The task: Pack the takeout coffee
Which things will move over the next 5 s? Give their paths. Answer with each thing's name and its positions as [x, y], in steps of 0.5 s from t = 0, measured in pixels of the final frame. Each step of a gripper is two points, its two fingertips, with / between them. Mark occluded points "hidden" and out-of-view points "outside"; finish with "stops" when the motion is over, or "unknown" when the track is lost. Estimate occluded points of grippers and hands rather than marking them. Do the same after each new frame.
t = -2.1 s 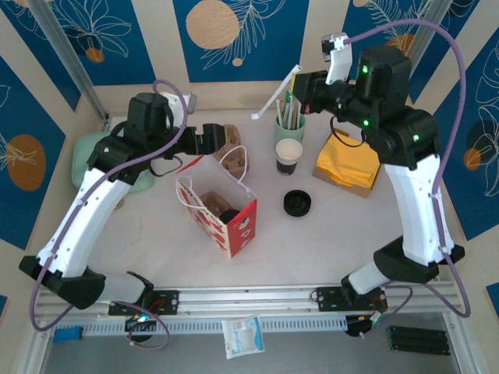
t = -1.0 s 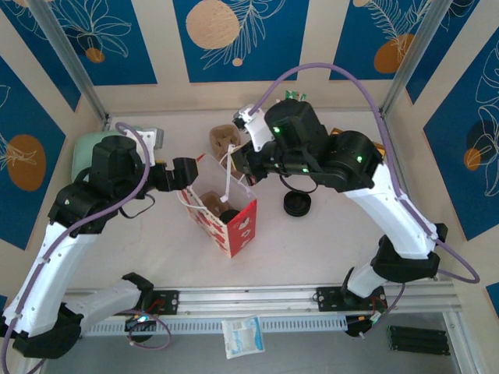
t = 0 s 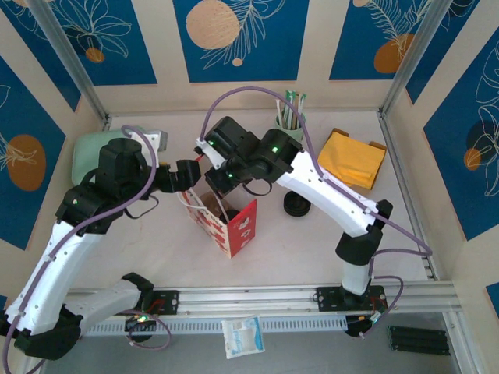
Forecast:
robot's left gripper: [168, 165]/[197, 165] [168, 166]/[197, 166] [166, 166]/[196, 166] [167, 162]/[196, 162] [180, 147]/[208, 147] [204, 135]/[231, 135] [238, 123]/[265, 125] [257, 123]/[283, 128] [264, 121]/[289, 127] stops
robot's right gripper: [214, 182]/[214, 182] [209, 188]/[210, 188] [206, 191]/[211, 187] [203, 187]/[214, 180] [223, 161]/[242, 152] [268, 148]/[291, 149] [316, 152]/[331, 167] [336, 155]/[343, 174] [335, 163]/[337, 181] stops

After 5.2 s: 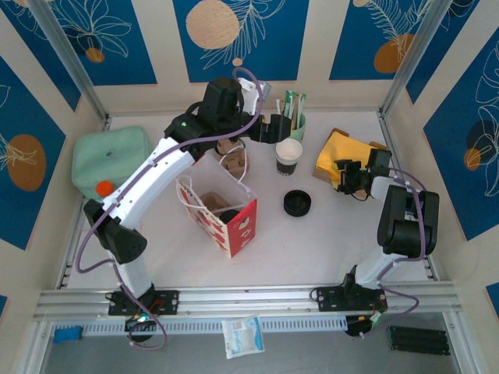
yellow napkin: [346, 160] [346, 158] [346, 152] [347, 144] [349, 136] [307, 139] [265, 145] [240, 147] [228, 141] [223, 137] [217, 146]
robot's left gripper: [267, 121]/[291, 127] [267, 121]/[291, 127] [266, 120]/[291, 126] [263, 122]/[288, 128] [238, 123]/[266, 130] [195, 119]/[224, 123] [166, 119]/[197, 118] [161, 128]/[192, 126] [159, 132]/[190, 133] [170, 144]/[197, 146] [180, 160]/[203, 163]
robot's right gripper: [334, 167]/[334, 181] [335, 167]/[335, 176] [339, 168]/[339, 168] [352, 136]/[352, 136] [352, 129]/[352, 129] [311, 126]/[311, 126] [260, 146]/[260, 146] [233, 157]/[233, 157] [222, 145]/[222, 145] [217, 139]/[217, 139] [211, 146]/[211, 146]

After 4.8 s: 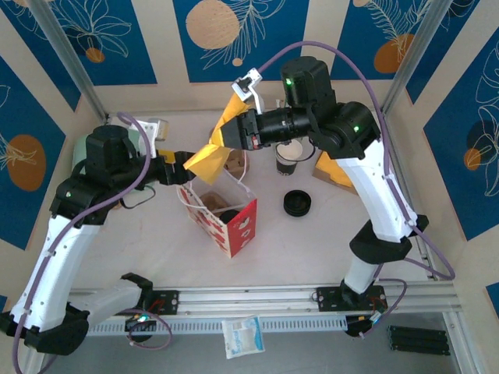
yellow napkin: [218, 141] [215, 153] [213, 163] [213, 171] [216, 175] [224, 166] [223, 160] [220, 169] [218, 177] [220, 180] [220, 184]
robot's left gripper: [177, 154]/[201, 157] [183, 166]/[205, 168] [186, 174]/[207, 175] [184, 176]/[205, 176] [177, 171]/[200, 170] [170, 173]/[197, 176] [192, 181]/[218, 191] [190, 187]/[217, 197] [188, 193]/[214, 204] [186, 195]/[213, 205] [165, 186]/[196, 192]
robot's right gripper: [213, 140]/[213, 140] [210, 156]/[210, 156] [212, 165]/[212, 165] [214, 179]/[214, 179] [222, 182]/[222, 182] [226, 172]/[226, 172] [225, 170]/[225, 170] [222, 178]/[222, 178] [214, 190]/[214, 190] [221, 194]/[221, 194] [222, 194]/[222, 194]

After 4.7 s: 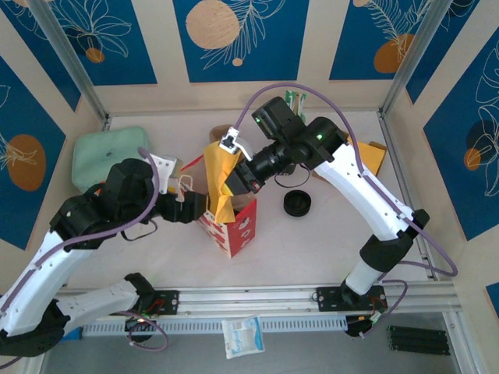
yellow napkin: [221, 182] [219, 185] [218, 189] [218, 193] [220, 206] stops
robot's left gripper: [176, 191]/[205, 199] [164, 184]/[195, 190] [164, 184]/[195, 190] [165, 183]/[196, 189] [168, 180]/[199, 186] [166, 178]/[197, 184] [165, 178]/[197, 183] [165, 178]/[197, 183] [165, 177]/[197, 183] [166, 175]/[198, 181] [150, 155]/[185, 161]
robot's right gripper: [224, 192]/[224, 192] [222, 195]/[222, 195] [220, 197]/[220, 197] [216, 195]/[224, 191] [215, 186]/[225, 180] [212, 188]/[224, 181] [204, 198]/[216, 191] [212, 195]/[212, 195] [219, 193]/[227, 190] [215, 183]/[230, 176] [256, 164]/[283, 154]

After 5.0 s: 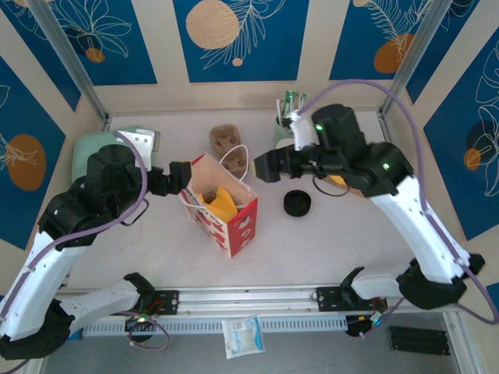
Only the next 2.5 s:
robot's left gripper: [150, 156]/[185, 162] [120, 142]/[154, 140] [132, 174]/[162, 174] [140, 183]/[168, 182] [147, 180]/[173, 181] [148, 178]/[174, 179]
robot's right gripper: [255, 164]/[282, 155] [325, 158]/[356, 164] [336, 168]/[365, 176] [330, 176]/[357, 181] [317, 180]/[342, 180] [317, 175]/[342, 174]

